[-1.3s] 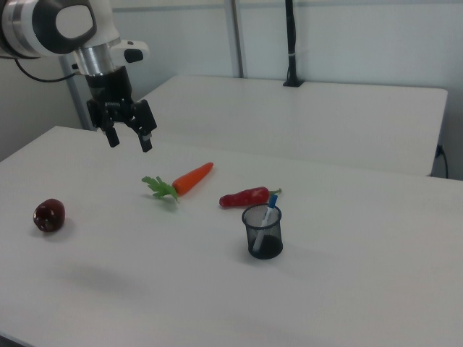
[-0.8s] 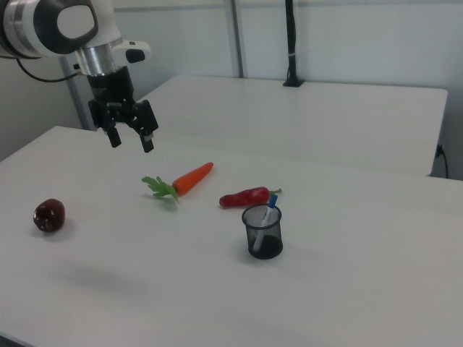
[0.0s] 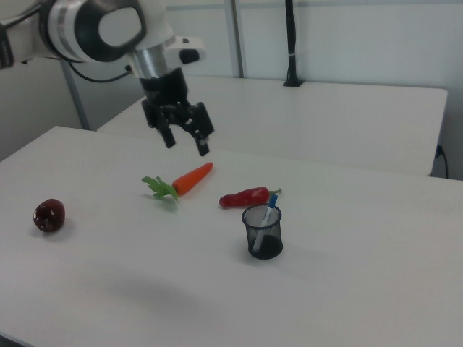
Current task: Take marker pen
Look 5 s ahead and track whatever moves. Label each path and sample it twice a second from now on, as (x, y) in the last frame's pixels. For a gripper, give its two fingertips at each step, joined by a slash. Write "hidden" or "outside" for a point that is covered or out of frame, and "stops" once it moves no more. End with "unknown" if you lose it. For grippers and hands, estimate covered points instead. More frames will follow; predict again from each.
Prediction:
blue and white marker pen: (265, 223) (265, 223) (265, 223) (266, 221) (267, 218) (268, 216) (273, 185) (222, 188) (170, 192) (140, 204) (130, 224)
gripper: (205, 153)/(174, 146) (269, 178)/(240, 167) (286, 195)/(264, 182) (285, 209)/(266, 201) (282, 206)/(272, 202) (281, 199)/(275, 197) (284, 165)/(278, 163) (267, 147)/(262, 145) (189, 158)/(183, 156) (140, 188)/(135, 187) (139, 212)/(133, 210)

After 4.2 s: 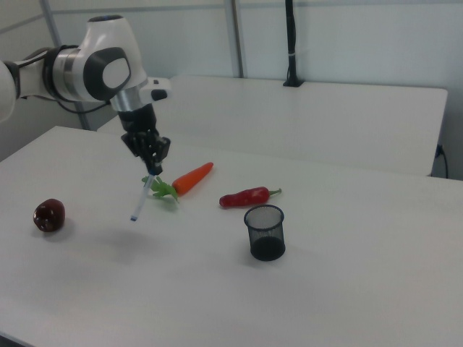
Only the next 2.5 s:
blue and white marker pen: (145, 194) (135, 214) (125, 233) (126, 237) stops
gripper: (161, 172)/(155, 171) (135, 201)/(130, 200) (141, 217)/(135, 215) (151, 216)/(130, 211) (155, 192)/(128, 188) (153, 162)/(125, 159)

